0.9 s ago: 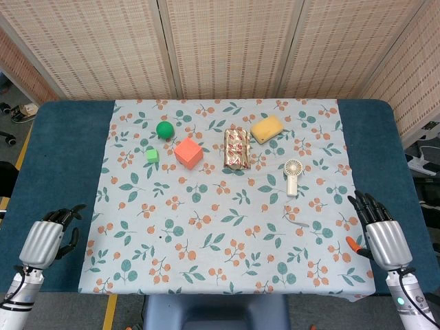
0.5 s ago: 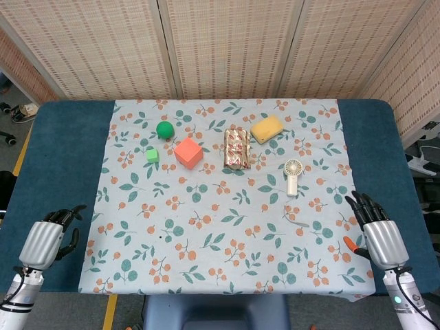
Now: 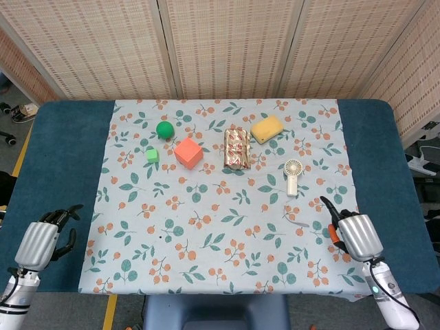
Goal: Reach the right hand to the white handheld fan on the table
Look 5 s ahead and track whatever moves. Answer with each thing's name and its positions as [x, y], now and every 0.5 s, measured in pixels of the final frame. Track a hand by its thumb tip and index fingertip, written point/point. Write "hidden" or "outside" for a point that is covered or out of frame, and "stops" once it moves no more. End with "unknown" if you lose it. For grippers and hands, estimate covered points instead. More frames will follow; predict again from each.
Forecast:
right robot hand: [330, 225]/[321, 197] [316, 211]/[306, 188] [307, 205]/[299, 185] [307, 203]/[299, 183] [307, 200]/[300, 180] [306, 199]/[299, 179] [303, 198]/[297, 178] stops

